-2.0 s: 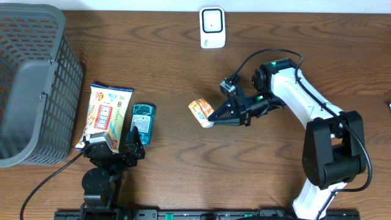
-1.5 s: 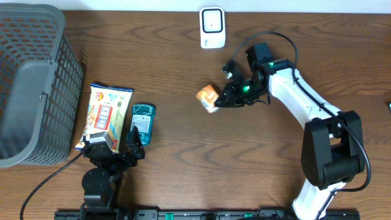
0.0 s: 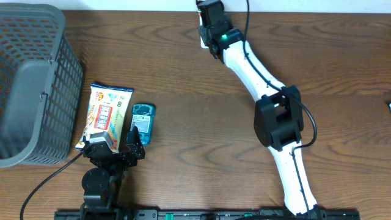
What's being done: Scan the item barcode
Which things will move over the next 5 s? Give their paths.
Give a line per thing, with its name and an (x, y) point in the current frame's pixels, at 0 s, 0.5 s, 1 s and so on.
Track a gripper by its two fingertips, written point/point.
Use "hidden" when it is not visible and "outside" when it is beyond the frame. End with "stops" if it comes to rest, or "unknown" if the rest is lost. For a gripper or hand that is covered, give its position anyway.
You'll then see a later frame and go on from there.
small orange box: hidden (240, 18) (360, 52) (376, 114) (374, 114) stops
robot's left gripper: (106, 133)/(134, 128) (106, 133)/(134, 128) (106, 133)/(134, 128) (106, 133)/(134, 128) (106, 133)/(134, 128) (106, 133)/(134, 128) (106, 133)/(134, 128) (106, 133)/(134, 128) (101, 133)/(130, 127) (97, 126)/(130, 121) (127, 129)/(154, 126)
robot's right gripper: (217, 22)/(217, 22) (252, 33)/(253, 33) (360, 64)/(360, 64) (360, 93)/(387, 106) (279, 47)/(308, 61) (172, 71)/(192, 71) (130, 84)/(140, 81) (203, 67)/(233, 67) (243, 86)/(277, 90) (252, 84)/(289, 89) (251, 98)/(286, 101)

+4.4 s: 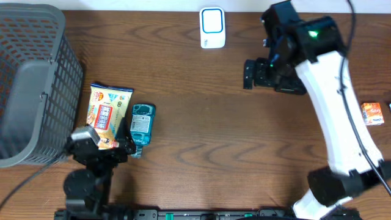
teal mouthwash bottle: (142, 128) (142, 128) (142, 128) (146, 126) (163, 117) (170, 111) (173, 110) (175, 109) (210, 113) (225, 119) (224, 119)
robot's left gripper: (91, 125)/(124, 119) (126, 127)/(153, 124) (124, 119)/(151, 116) (135, 124)/(156, 124) (155, 106)/(168, 107) (154, 100)/(180, 107) (153, 105)/(175, 113) (168, 100)/(184, 105) (203, 105)/(220, 108) (196, 98)/(223, 102) (129, 61)/(163, 54)
robot's right gripper: (249, 85)/(286, 90) (253, 94)/(289, 98) (236, 110)/(267, 115) (234, 112)/(264, 118) (246, 115)/(276, 124) (263, 109)/(294, 121) (264, 110)/(296, 122) (266, 112)/(299, 123) (267, 112)/(299, 123) (265, 106)/(296, 118) (226, 113)/(246, 129)

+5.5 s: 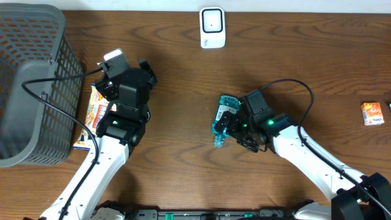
teal mouthwash bottle: (224, 119) (223, 120) (222, 120) (220, 119) (219, 120) (226, 124) (231, 126) (228, 121) (229, 120) stops
robot's left gripper: (107, 74)/(137, 60) (101, 75)/(130, 59) (93, 76)/(121, 58) (92, 77)/(121, 59) stops
robot's right gripper: (216, 127)/(240, 141) (212, 125)/(235, 138) (212, 124)/(234, 136) (209, 122)/(232, 134) (209, 124)/(227, 131) (220, 133)/(242, 137) (224, 139)/(241, 138) (221, 132)/(238, 132) (218, 132)/(243, 130) (221, 144)/(245, 143) (229, 138)/(241, 138)

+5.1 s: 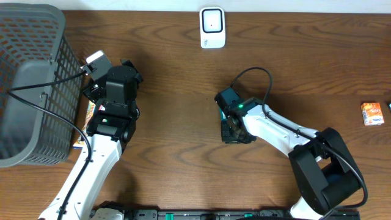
teal mouthwash bottle: (232, 117) (231, 112) (231, 103) (229, 108) (235, 120) (246, 136) stops
robot's right gripper: (231, 139)/(239, 139) (228, 132)/(234, 132) (233, 111)/(239, 109) (230, 106)/(238, 105) (226, 102)/(240, 101) (237, 110)/(265, 124) (289, 122)/(297, 161) (256, 122)/(254, 150) (250, 141)/(250, 164) (258, 139)/(257, 164) (261, 136)/(259, 162)

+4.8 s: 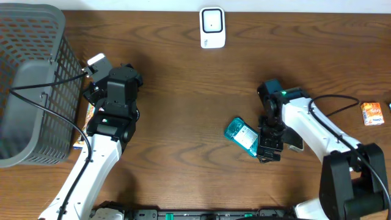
teal mouthwash bottle: (249, 139) (248, 137) (249, 131) (248, 124) (245, 119) (240, 117) (230, 112) (220, 102) (188, 90) (160, 82) (155, 81)
robot's right gripper: (264, 135)/(263, 161) (254, 132)/(253, 157) (249, 125)/(249, 149) (259, 108)/(264, 133) (250, 96)/(265, 116) (241, 106)/(253, 119) (234, 103)/(246, 115) (216, 87)/(227, 96) (204, 70)/(207, 71) (186, 80)/(201, 82) (183, 58)/(200, 63)

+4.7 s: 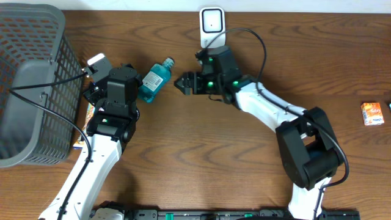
teal mouthwash bottle: (155, 81) (155, 81) (155, 81) (154, 81) (153, 81) (153, 81) (153, 81) (152, 82) (157, 86) (183, 98) (198, 102)
robot's left gripper: (93, 83)/(121, 66) (93, 83)/(121, 66) (93, 83)/(121, 66) (93, 83)/(121, 66) (83, 85)/(111, 66) stops
robot's right gripper: (175, 81)/(193, 81) (178, 48)/(194, 54) (170, 58)/(183, 67) (181, 74)/(206, 83) (164, 30)/(189, 43) (159, 40)/(181, 57) (144, 48)/(158, 54) (145, 53)/(161, 59) (127, 65)/(144, 69) (156, 90)/(170, 91) (156, 82)/(186, 75)

